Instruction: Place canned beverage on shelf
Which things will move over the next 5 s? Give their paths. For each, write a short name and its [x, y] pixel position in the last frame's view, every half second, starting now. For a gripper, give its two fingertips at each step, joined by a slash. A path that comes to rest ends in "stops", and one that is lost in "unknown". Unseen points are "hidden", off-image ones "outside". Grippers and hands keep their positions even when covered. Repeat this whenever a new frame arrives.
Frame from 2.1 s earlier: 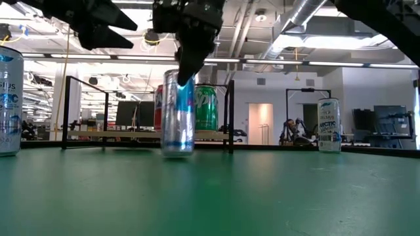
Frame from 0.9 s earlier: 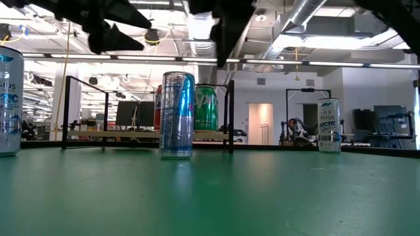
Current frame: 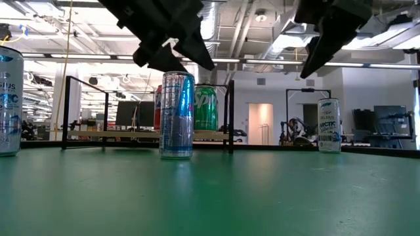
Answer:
blue and silver Red Bull can: [177, 115] [177, 116] [177, 116] [170, 84] [161, 81] [167, 92] [178, 104] [180, 106] [170, 101] [159, 101] [159, 101]
robot's left gripper: [193, 75]/[213, 67] [181, 88]/[202, 82] [185, 91]/[195, 88] [184, 58]/[174, 52] [189, 40]/[168, 27] [181, 51]/[160, 37] [189, 52]/[153, 29] [187, 52]/[151, 27] [185, 39]/[141, 4] [197, 25]/outside [183, 18]/outside
robot's right gripper: [308, 69]/[301, 79] [308, 71]/[300, 77] [304, 75]/[299, 81] [297, 70]/[295, 78] [286, 62]/[287, 72] [287, 62]/[287, 72] [287, 63]/[287, 72] [289, 64]/[289, 73] stops

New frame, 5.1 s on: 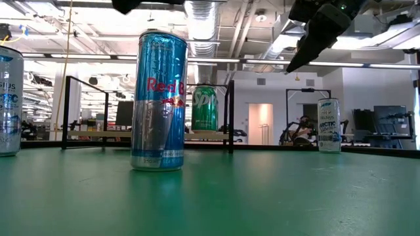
blue and silver Red Bull can: [159, 101] [159, 101] [159, 101] [159, 101] [159, 101] [150, 86] [148, 25] [147, 50] [144, 82] [145, 105] [145, 109]
robot's left gripper: [186, 1]/outside [185, 40]/[205, 5] [172, 52]/[192, 18] [167, 68]/[187, 32] [167, 86]/[185, 59] [167, 65]/[177, 48] [162, 5]/outside [148, 36]/[149, 31] [150, 72]/[149, 67] [153, 93]/[151, 89] [154, 97]/[151, 94]
robot's right gripper: [291, 65]/[287, 72] [292, 62]/[287, 71] [291, 62]/[287, 71] [290, 60]/[286, 70] [289, 60]/[285, 69] [289, 60]/[286, 69] [294, 64]/[288, 71] [293, 64]/[285, 70] [296, 70]/[289, 74] [298, 76]/[292, 79] [298, 82]/[295, 83]

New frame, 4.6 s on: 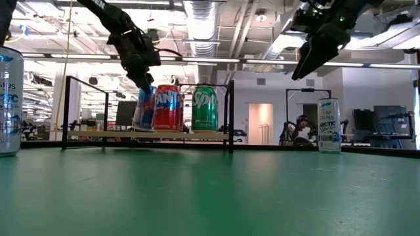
blue and silver Red Bull can: [145, 109] [145, 109] [144, 109] [143, 110] [144, 110] [147, 111] [140, 114] [146, 105] [147, 103] [155, 82] [164, 60]
robot's left gripper: [154, 96]/[151, 92] [153, 97]/[151, 94] [152, 98]/[150, 93] [153, 98]/[151, 93] [152, 99]/[150, 95] [154, 103]/[152, 99] [153, 105]/[151, 103] [160, 93]/[158, 88] [160, 92]/[157, 87] [161, 86]/[159, 81] [171, 50]/[169, 44]
robot's right gripper: [297, 78]/[292, 80] [298, 82]/[295, 84] [299, 84]/[296, 85] [301, 85]/[298, 86] [301, 84]/[298, 86] [301, 84]/[298, 86] [301, 85]/[298, 85] [302, 85]/[298, 86] [301, 85]/[298, 86] [287, 76]/[285, 77] [229, 31]/[230, 38]

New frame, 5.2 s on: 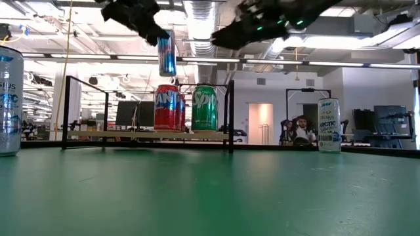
blue and silver Red Bull can: [167, 53] [173, 47] [178, 44] [182, 46] [185, 54] [186, 56] [180, 63] [155, 70] [151, 84] [148, 98] [146, 108]
robot's left gripper: [174, 40]/[171, 35] [180, 34]/[177, 28] [185, 30]/[182, 23] [186, 34]/[184, 27] [185, 43]/[187, 39] [186, 42]/[188, 38] [183, 46]/[185, 44] [161, 52]/[162, 48] [157, 74]/[157, 71] [156, 87]/[156, 86] [155, 92]/[155, 91]
robot's right gripper: [211, 36]/[211, 44] [182, 44]/[180, 51] [170, 37]/[170, 44] [174, 46]/[175, 51] [176, 55]/[178, 59] [176, 55]/[178, 59] [177, 50]/[180, 56] [222, 43]/[222, 50] [236, 51]/[236, 59] [234, 48]/[233, 56] [233, 47]/[233, 55]

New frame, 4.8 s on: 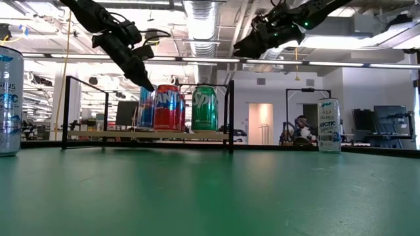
robot's left gripper: [155, 90]/[155, 88] [156, 96]/[156, 95] [154, 96]/[154, 95] [155, 97]/[155, 96] [156, 84]/[157, 83] [164, 24]/[160, 12] outside outside outside outside outside
robot's right gripper: [233, 47]/[233, 55] [233, 47]/[233, 55] [233, 46]/[233, 54] [233, 46]/[233, 54] [233, 46]/[233, 54] [230, 48]/[230, 56] [218, 41]/[218, 52] [193, 28]/[199, 41] [181, 12]/[193, 27] [179, 6]/[191, 22] [178, 7]/[190, 23]

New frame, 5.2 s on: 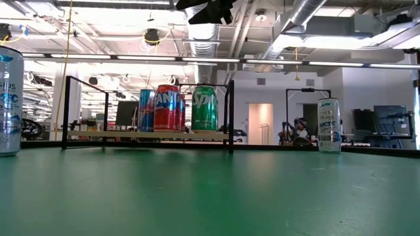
blue and silver Red Bull can: hidden hidden hidden [57, 38] [124, 79] [127, 102] [157, 48] [180, 7] [177, 13] [183, 12] [184, 14]
robot's left gripper: outside outside outside [63, 9]/outside [131, 60]/[119, 56] [136, 84]/[125, 82] [153, 30]/[141, 21] outside outside outside outside
robot's right gripper: [177, 7]/[190, 23] [177, 6]/[189, 22] [177, 6]/[189, 23] [194, 30]/[202, 40] [227, 18]/[231, 28] [256, 11]/[260, 22] outside/[244, 16] outside/[202, 16] outside/[185, 26] [191, 7]/[184, 36] [190, 19]/[186, 37]

